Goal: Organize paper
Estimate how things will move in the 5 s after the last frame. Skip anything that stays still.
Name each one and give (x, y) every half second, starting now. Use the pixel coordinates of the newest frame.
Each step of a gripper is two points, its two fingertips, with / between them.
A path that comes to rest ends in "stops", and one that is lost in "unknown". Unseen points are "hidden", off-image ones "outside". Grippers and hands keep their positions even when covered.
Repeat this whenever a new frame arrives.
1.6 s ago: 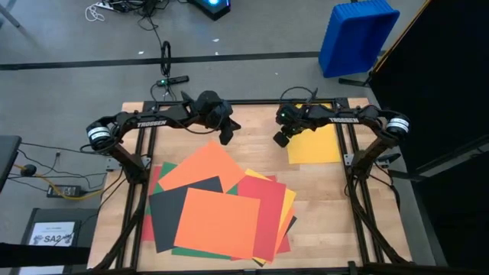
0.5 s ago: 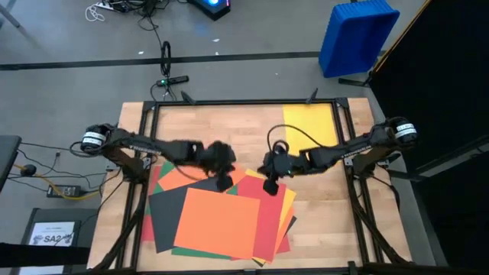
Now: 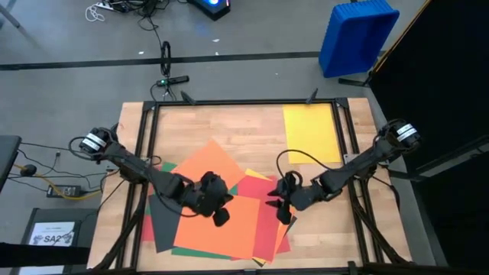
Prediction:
black paper sheet: (189, 213) (189, 213) (189, 213) (191, 215) (196, 219) (199, 206) stops
light orange paper sheet: (203, 180) (203, 180) (203, 180) (206, 181) (210, 183) (216, 176) stops
green paper sheet: (204, 218) (204, 218) (204, 218) (207, 220) (214, 222) (214, 213) stops
robot's left gripper: (233, 198)/(233, 198) (220, 215)/(220, 215) (216, 217)/(216, 217) (220, 214)/(220, 214) (229, 215)/(229, 215) (229, 210)/(229, 210) stops
robot's right gripper: (266, 202)/(268, 195) (259, 219)/(261, 209) (257, 207)/(260, 196) (259, 204)/(264, 194) (259, 202)/(263, 193) (258, 209)/(261, 199) (254, 213)/(256, 204) (254, 221)/(255, 212) (254, 217)/(257, 211) (255, 212)/(255, 211) (255, 215)/(255, 215)

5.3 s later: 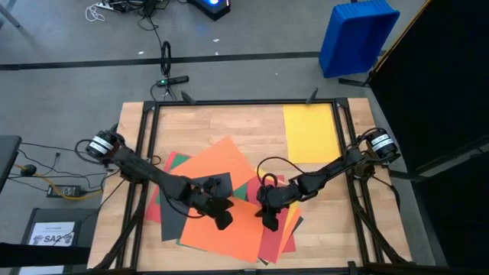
orange paper sheet: (224, 225) (224, 225) (223, 225) (223, 226) (224, 229) (224, 230) (223, 230) (222, 231) (222, 230) (224, 224) (236, 211)
robot's left gripper: (233, 204)/(234, 205) (225, 191)/(226, 197) (225, 201)/(224, 206) (228, 197)/(227, 202) (229, 196)/(228, 201) (225, 208)/(224, 213) (223, 211)/(223, 213) (220, 213)/(220, 213) (219, 216)/(219, 216) (221, 212)/(221, 212) (232, 202)/(232, 202)
robot's right gripper: (256, 216)/(256, 216) (253, 217)/(253, 217) (253, 217)/(253, 217) (253, 217)/(253, 217) (253, 217)/(253, 217) (253, 216)/(253, 216) (252, 215)/(252, 215) (252, 214)/(252, 214) (256, 213)/(256, 207) (270, 203)/(271, 194) (284, 202)/(286, 193)

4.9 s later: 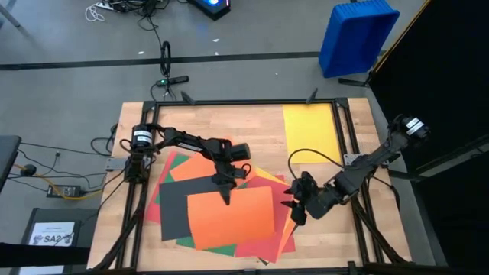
orange paper sheet: (231, 217) (253, 187) (267, 172) (273, 172) (276, 175) (276, 167) (277, 161) (276, 157) (275, 157) (280, 170) (289, 183)
robot's left gripper: (228, 205)/(228, 205) (251, 177)/(251, 177) (271, 153)/(271, 153) (267, 159)/(267, 159) (266, 156)/(266, 156) (266, 152)/(266, 152) (265, 144)/(265, 144) (264, 138)/(264, 138) (264, 141)/(264, 141) (267, 156)/(267, 156) (272, 173)/(272, 173)
robot's right gripper: (282, 202)/(284, 193) (285, 197)/(289, 189) (286, 193)/(290, 185) (291, 192)/(295, 183) (294, 189)/(297, 180) (295, 174)/(299, 167) (308, 153)/(312, 148) (307, 162)/(312, 158) (300, 184)/(304, 182) (299, 184)/(302, 183) (294, 194)/(298, 192)

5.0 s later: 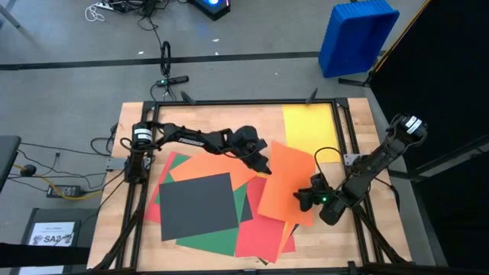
orange paper sheet: (289, 183) (290, 193) (298, 196) (307, 199) (312, 200) stops
red paper sheet: (261, 218) (261, 218) (261, 218) (261, 218) (261, 218) (261, 218) (260, 218) (250, 221) stops
yellow paper sheet: (262, 213) (262, 213) (262, 213) (262, 213) (262, 213) (262, 213) (261, 213) (251, 215) stops
robot's left gripper: (272, 173)/(272, 173) (268, 187)/(268, 187) (265, 190)/(266, 191) (262, 193)/(262, 194) (261, 199)/(261, 200) (262, 206)/(262, 206) (258, 211)/(258, 211) (246, 216)/(246, 216) (249, 217)/(249, 217) stops
robot's right gripper: (294, 194)/(298, 192) (299, 204)/(304, 201) (313, 215)/(319, 211) (324, 208)/(330, 204) (314, 197)/(320, 192) (313, 194)/(313, 193) (311, 195)/(311, 195) (317, 199)/(317, 199) (320, 204)/(320, 204) (318, 204)/(318, 204) (292, 188)/(292, 188)

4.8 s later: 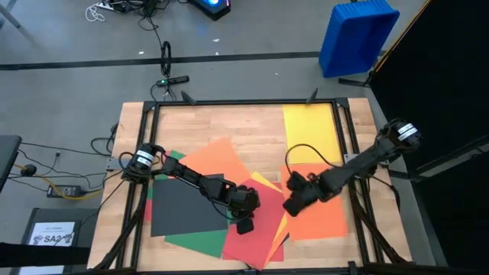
orange paper sheet: (313, 200) (315, 202) (318, 205) (320, 206) stops
red paper sheet: (251, 221) (251, 221) (251, 221) (251, 221) (251, 221) (251, 221) (251, 221) (251, 221) (252, 218) (253, 207) (250, 206)
yellow paper sheet: (254, 216) (254, 216) (254, 216) (254, 216) (254, 216) (254, 216) (254, 216) (254, 216) (254, 214) (253, 202) (251, 201)
robot's left gripper: (252, 216)/(252, 216) (252, 216)/(252, 216) (252, 216)/(252, 216) (252, 216)/(252, 216) (253, 216)/(253, 216) (253, 216)/(253, 216) (253, 216)/(253, 216) (253, 216)/(253, 216) (253, 213)/(253, 213) (247, 197)/(247, 197) (246, 189)/(246, 189)
robot's right gripper: (291, 196)/(291, 196) (291, 189)/(291, 189) (297, 192)/(297, 192) (299, 194)/(299, 194) (301, 193)/(301, 193) (299, 194)/(299, 194) (301, 195)/(301, 195) (298, 194)/(298, 194) (287, 205)/(287, 205) (286, 215)/(286, 215) (286, 217)/(286, 217)

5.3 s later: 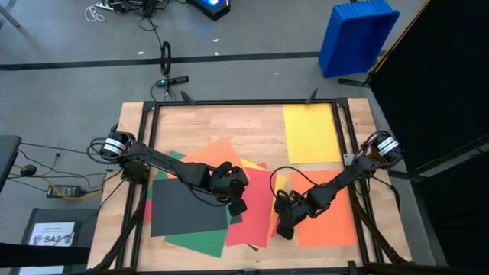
robot's left gripper: (245, 189)/(245, 189) (244, 188)/(244, 188) (241, 180)/(241, 180) (229, 166)/(229, 166) (221, 158)/(221, 158) (222, 141)/(222, 141) (211, 148)/(211, 148) (207, 143)/(209, 144) (212, 152)/(213, 154) (213, 170)/(213, 172) (208, 182)/(208, 183)
robot's right gripper: (279, 218)/(279, 218) (271, 210)/(271, 210) (270, 210)/(270, 210) (250, 189)/(250, 189) (239, 171)/(239, 171) (230, 165)/(230, 165) (239, 166)/(239, 164) (244, 181)/(243, 171) (243, 176)/(244, 167) (244, 171)/(247, 164) (244, 172)/(248, 165)

